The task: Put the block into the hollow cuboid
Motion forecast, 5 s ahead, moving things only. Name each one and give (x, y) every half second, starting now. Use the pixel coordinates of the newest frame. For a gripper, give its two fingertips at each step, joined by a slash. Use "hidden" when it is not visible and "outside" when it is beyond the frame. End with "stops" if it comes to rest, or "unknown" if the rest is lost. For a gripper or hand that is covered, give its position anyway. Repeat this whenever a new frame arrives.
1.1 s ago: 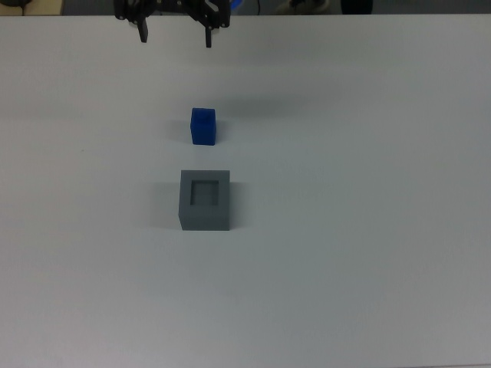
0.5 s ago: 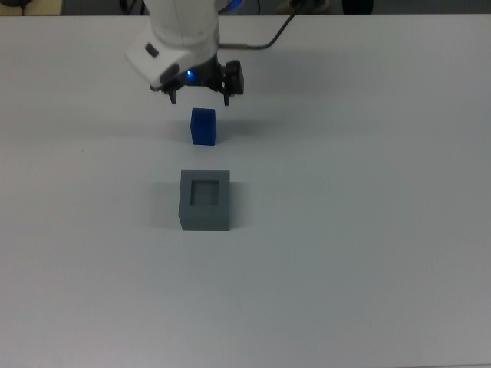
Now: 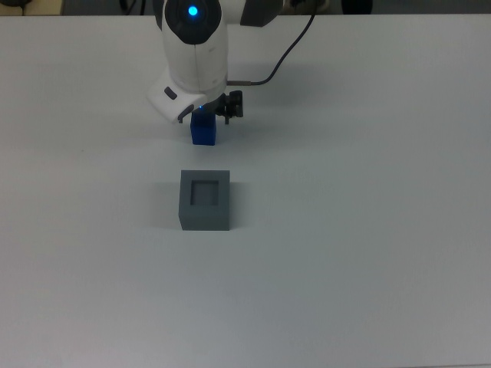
blue block: (203, 127) (201, 127) (186, 110) (189, 176) (214, 193) (203, 183) stops
gripper: (185, 120)/(228, 121) (192, 119)/(215, 120) (173, 100)/(201, 100) (176, 162)/(204, 163) (202, 184)/(230, 185) (190, 173)/(217, 174) (190, 167)/(217, 168) (182, 165)/(225, 166) (169, 115)/(223, 117) (166, 23)/(223, 25) (165, 26)/(222, 28)

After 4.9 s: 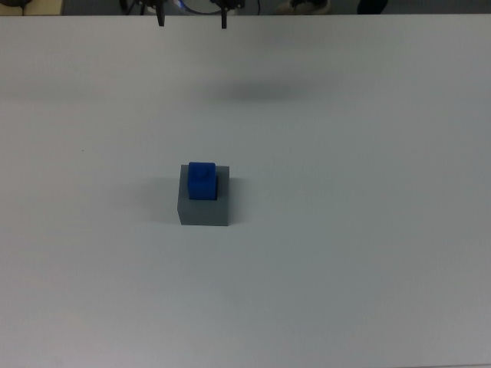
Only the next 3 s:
gripper: (165, 23)/(222, 25) (165, 28)/(222, 30) (167, 33)/(223, 34) (172, 47)/(227, 48) (174, 54)/(229, 52) (171, 54)/(226, 53) unknown

